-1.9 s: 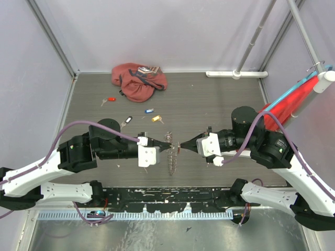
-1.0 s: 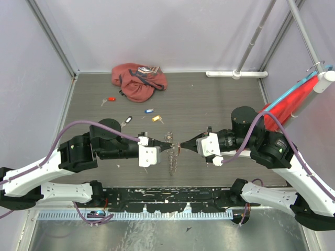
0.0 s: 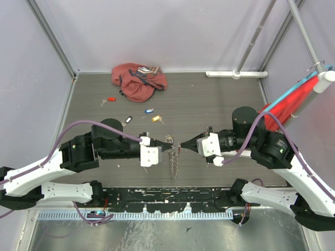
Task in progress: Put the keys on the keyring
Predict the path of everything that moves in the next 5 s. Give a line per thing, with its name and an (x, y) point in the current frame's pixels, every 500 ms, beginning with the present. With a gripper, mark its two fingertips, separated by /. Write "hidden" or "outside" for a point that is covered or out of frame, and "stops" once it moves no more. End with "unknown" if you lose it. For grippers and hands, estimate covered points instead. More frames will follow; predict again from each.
metal disc with keyrings: (172, 156) (172, 156) (172, 156) (173, 154) (173, 152) (173, 151) (172, 152) (166, 150) (166, 149) (167, 150) (168, 151)
key with red tag: (179, 147) (178, 147) (177, 147) (177, 147) (178, 147) (180, 148) (180, 147) (178, 147) (177, 164) (186, 167) (186, 167)
robot's left gripper: (172, 145)/(172, 145) (172, 145)/(172, 145) (173, 146)/(173, 146) (173, 145)/(173, 145) (173, 142)/(173, 142) (174, 141)/(174, 141) (173, 140)/(173, 140) (167, 138)/(167, 138) (166, 139)/(166, 139) (166, 139)/(166, 139) (168, 140)/(168, 140)
robot's right gripper: (181, 145)/(181, 145) (181, 145)/(181, 145) (180, 145)/(180, 145) (179, 146)/(179, 146) (180, 147)/(180, 147) (182, 147)/(182, 147) (184, 141)/(184, 141) (183, 144)/(183, 144) (184, 158)/(185, 158) (191, 136)/(195, 135) (197, 111)/(202, 106)

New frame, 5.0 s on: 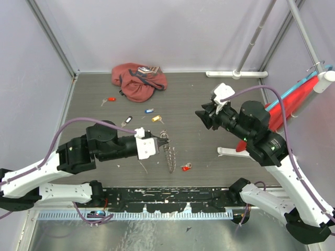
metal disc with keyrings: (168, 151) (172, 148) (170, 144) (168, 137) (168, 137) (168, 139) (167, 140) (167, 138) (167, 135) (165, 133) (165, 134)
robot's left gripper: (168, 141)/(168, 141) (171, 138)/(171, 138) (169, 131)/(169, 131) (167, 125)/(167, 125) (167, 124)/(167, 124) (167, 124)/(167, 124) (166, 123)/(166, 123) (157, 111)/(162, 117) (159, 125)/(163, 135) (171, 132)/(174, 140) (173, 129)/(175, 135)
robot's right gripper: (196, 112)/(202, 106) (193, 123)/(203, 109) (187, 122)/(197, 112) (172, 140)/(183, 128) (171, 140)/(181, 132) (170, 139)/(178, 132) (173, 136)/(174, 135) (175, 138)/(176, 136) (175, 129)/(177, 128) (175, 131)/(176, 130) (174, 132)/(176, 131)

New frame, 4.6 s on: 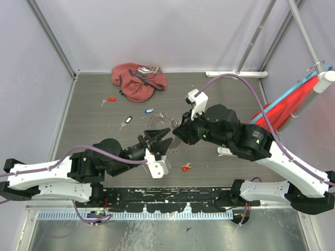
robot's left gripper: (170, 129)/(173, 137) (173, 129)/(174, 134) (170, 128)/(171, 132) (167, 125)/(168, 128) (169, 127)/(170, 130) (170, 126)/(171, 129) stops

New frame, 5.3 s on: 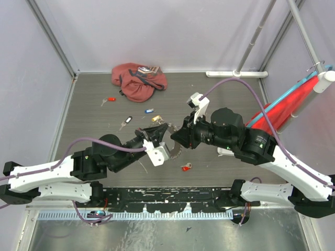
metal disc with keyrings: (165, 140) (175, 160) (173, 172) stops
key with red tag: (186, 167) (188, 166) (195, 162) hidden hidden hidden hidden hidden (195, 162) (195, 162) hidden
robot's left gripper: (167, 124)/(167, 124) (164, 122)/(164, 122) (150, 113)/(151, 114) (125, 110)/(130, 112) (126, 112)/(131, 114) (127, 112)/(133, 115) (130, 113)/(135, 116) (137, 115)/(142, 118) (137, 117)/(142, 120) (134, 122)/(140, 125) (129, 123)/(136, 127)
robot's right gripper: (172, 136)/(174, 134) (172, 137)/(176, 133) (177, 144)/(186, 136) (165, 176)/(172, 168) (162, 186)/(169, 178) (165, 179)/(170, 175) (174, 180)/(179, 177) (177, 173)/(182, 171) (176, 170)/(180, 169) (175, 183)/(180, 181) (167, 175)/(174, 170)

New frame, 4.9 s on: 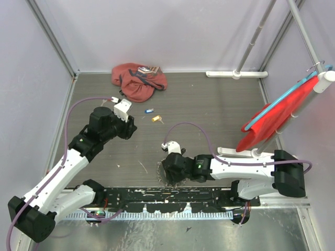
metal disc with keyrings: (173, 172) (173, 172) (173, 172) (173, 172) (173, 172) (174, 170) (174, 167) (172, 164) (170, 163) (167, 162) (166, 160)
robot's right gripper: (168, 177)/(175, 173) (167, 173)/(170, 164) (162, 169)/(163, 164) (155, 172)/(157, 167) (157, 175)/(159, 172) (158, 173)/(158, 173) (159, 167)/(159, 167) (160, 165)/(160, 165) (161, 163)/(161, 163) (164, 163)/(164, 163) (168, 166)/(168, 166)

